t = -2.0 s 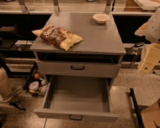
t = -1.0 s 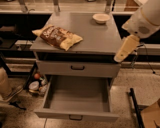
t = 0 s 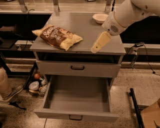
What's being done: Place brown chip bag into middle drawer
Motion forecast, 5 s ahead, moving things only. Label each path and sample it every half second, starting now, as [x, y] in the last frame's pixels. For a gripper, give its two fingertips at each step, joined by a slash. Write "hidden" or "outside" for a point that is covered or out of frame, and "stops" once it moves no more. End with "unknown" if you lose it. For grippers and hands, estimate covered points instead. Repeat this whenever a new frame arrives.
brown chip bag: [58, 37] [58, 37] [58, 37] [58, 37] [58, 37] [58, 37] [58, 37] [57, 37] [56, 37] [58, 35] [67, 36]
robot gripper: [93, 52]/[95, 47] [83, 48]/[85, 43] [75, 46]/[77, 41] [70, 45]/[72, 39] [64, 44]/[66, 38] [62, 45]/[64, 38] [58, 46]/[60, 39] [59, 45]/[60, 40] [59, 45]/[60, 41] [64, 43]/[65, 41] [74, 42]/[75, 40]

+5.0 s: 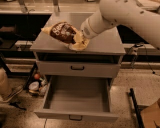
brown chip bag: [67, 36] [71, 36] [70, 40] [70, 59] [71, 78] [71, 80] [73, 85] [76, 88] [76, 88] [76, 86] [78, 89]
robot gripper: [74, 42]/[75, 40] [80, 42]/[81, 41] [78, 46]/[79, 44] [79, 64]/[80, 62] [80, 81]/[80, 80] [80, 83]/[80, 81] [80, 87]/[80, 86] [81, 91]/[81, 89] [80, 92]/[81, 90] [79, 89]/[79, 88] [77, 90]/[78, 87]

